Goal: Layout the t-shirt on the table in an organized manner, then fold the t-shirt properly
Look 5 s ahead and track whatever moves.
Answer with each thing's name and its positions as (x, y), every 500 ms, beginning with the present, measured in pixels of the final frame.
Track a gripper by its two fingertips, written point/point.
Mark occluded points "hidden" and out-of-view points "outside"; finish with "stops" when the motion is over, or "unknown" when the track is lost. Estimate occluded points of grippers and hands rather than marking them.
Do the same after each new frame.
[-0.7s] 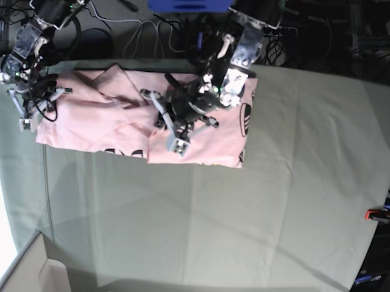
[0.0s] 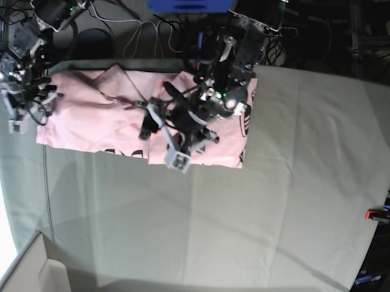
pink t-shirt: (148, 117) (148, 117) (147, 117) (152, 117) (175, 119) (192, 121) (194, 121) stops
robot's left gripper: (168, 147)/(144, 137) (249, 152)/(223, 146) (336, 140)/(314, 145) (357, 135)/(336, 142) (359, 136)/(339, 142) (379, 122)/(359, 129) (384, 119)/(365, 128) (384, 120)/(364, 129) (382, 122)/(363, 131) (381, 123)/(362, 132) (362, 124)/(341, 136)
robot's right gripper: (52, 111)/(36, 108) (62, 105)/(46, 103) (57, 108)/(54, 107) (54, 130)/(51, 130) (154, 138)/(151, 140) (206, 137)/(204, 140) (233, 137)/(231, 139) (239, 142)/(229, 156) (198, 142)/(181, 157) (211, 101)/(196, 114) (226, 115)/(210, 131)

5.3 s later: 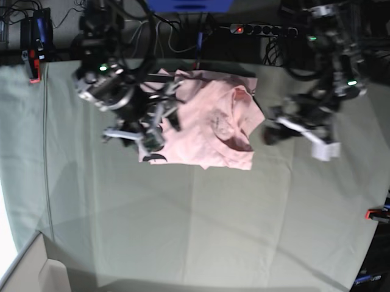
pink t-shirt: (197, 120) (197, 121) (196, 122) (185, 122) (171, 144) (160, 148) (160, 151) stops
robot's left gripper: (293, 134)/(269, 140) (251, 116)/(225, 118) (240, 124)/(232, 126) (217, 136)/(213, 134) (192, 184)/(190, 179) (152, 187)/(151, 182) (160, 200)/(157, 179) (216, 275)/(191, 253) (349, 132)/(321, 130) (341, 48)/(341, 48) (282, 21)/(282, 21)
robot's right gripper: (177, 128)/(158, 141) (143, 127)/(124, 136) (138, 127)/(119, 137) (106, 133)/(87, 140) (84, 129)/(64, 134) (72, 125)/(53, 129) (74, 126)/(55, 129) (60, 116)/(42, 118) (41, 58)/(40, 58) (83, 19)/(82, 19) (145, 10)/(144, 10)

